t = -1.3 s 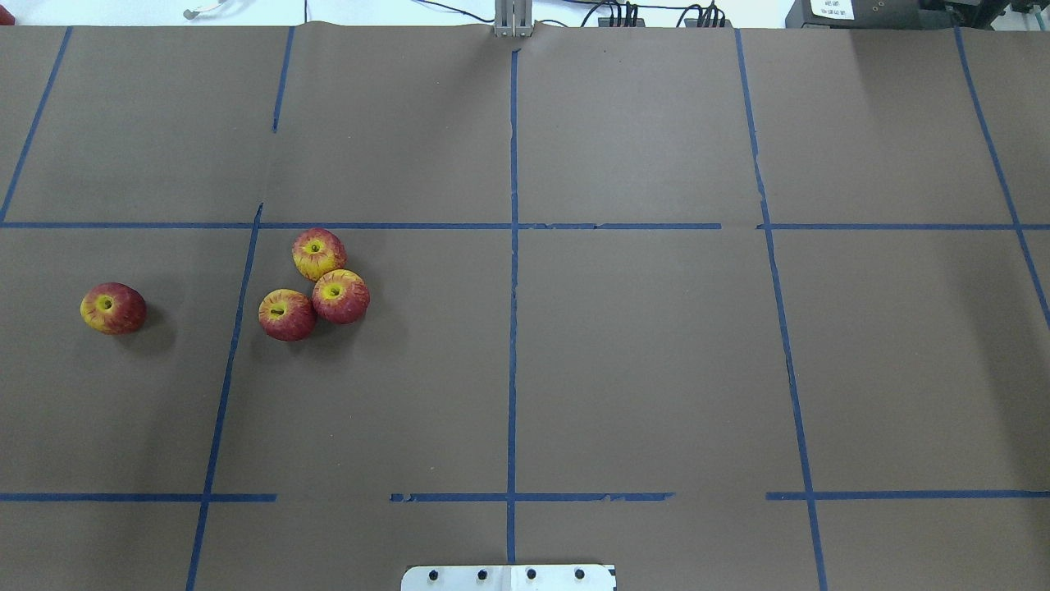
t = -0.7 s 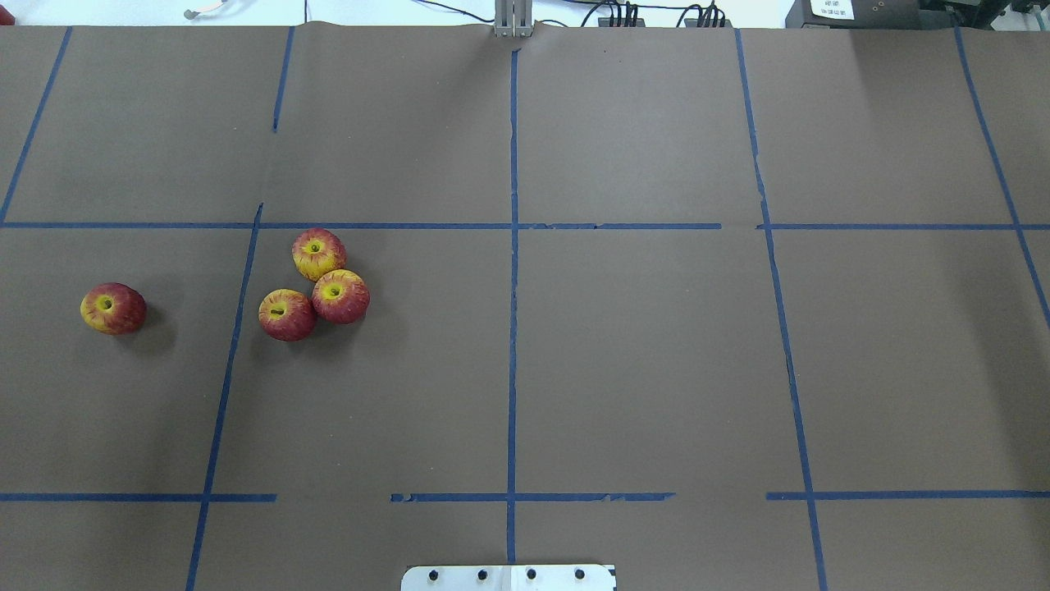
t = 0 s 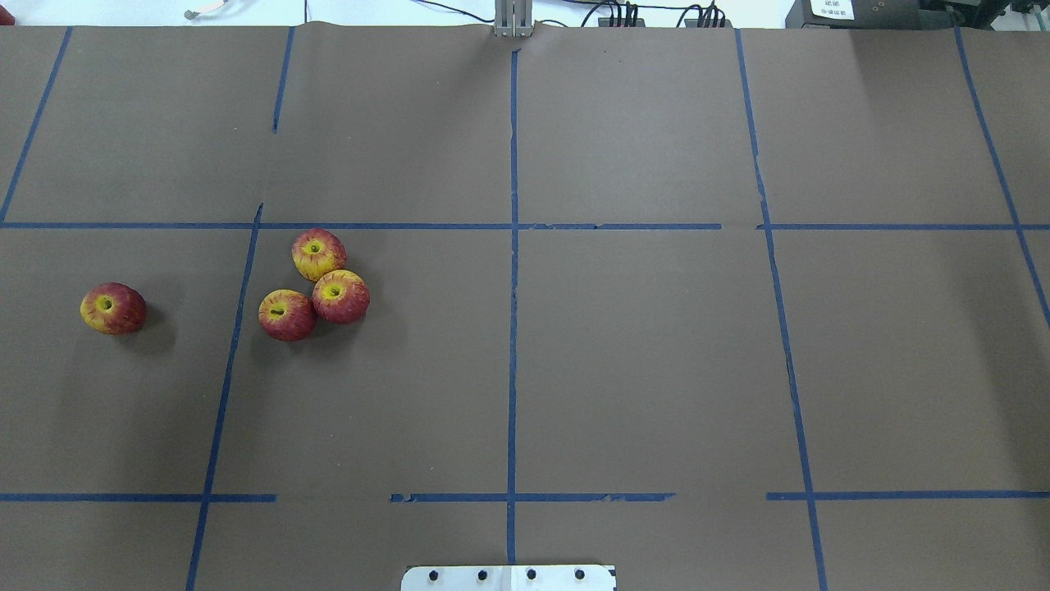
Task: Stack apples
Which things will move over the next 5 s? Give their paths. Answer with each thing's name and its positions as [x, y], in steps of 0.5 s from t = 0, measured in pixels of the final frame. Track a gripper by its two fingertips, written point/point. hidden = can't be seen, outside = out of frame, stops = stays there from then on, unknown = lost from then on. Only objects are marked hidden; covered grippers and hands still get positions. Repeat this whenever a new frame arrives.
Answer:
red-yellow apple: [113, 309] [113, 309] [113, 309] [124, 302] [134, 295] [159, 285] [269, 261] [297, 284] [299, 284] [297, 278] [297, 273]
robot's left gripper: outside outside/[52, 254] [52, 283]/[114, 285] [78, 302]/[138, 307] [92, 308]/[142, 312] [139, 280]/[185, 281] [251, 266]/[295, 260] [281, 288]/[325, 281] [281, 289]/[324, 283] [276, 281]/[320, 274] [277, 276]/[322, 270]

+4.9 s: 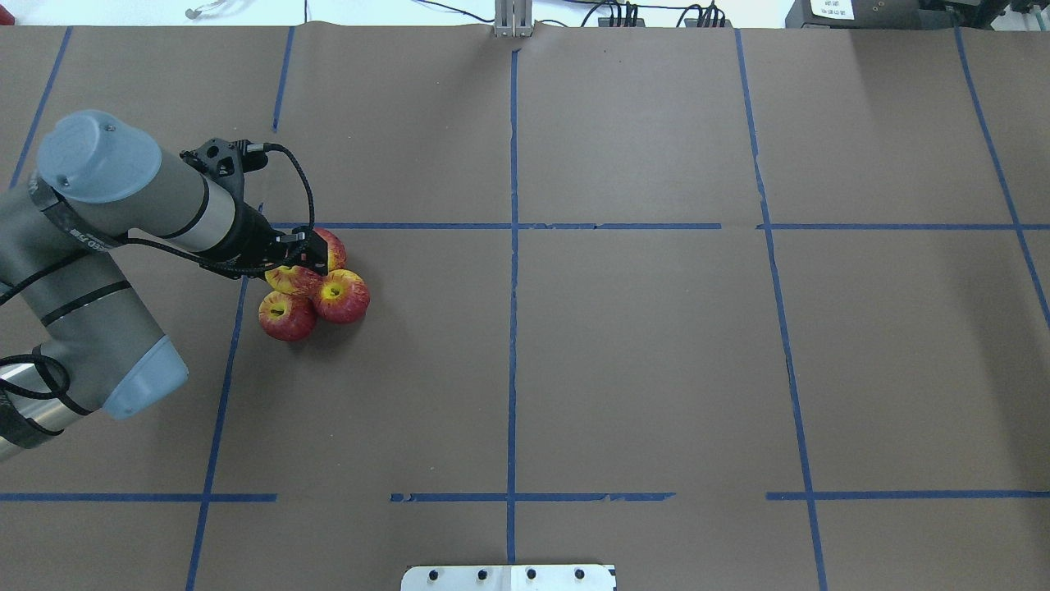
robot's left gripper: [277, 277]/[321, 271] [267, 273]/[325, 265] [192, 218]/[252, 212] outside/[32, 219] outside outside outside outside outside outside outside

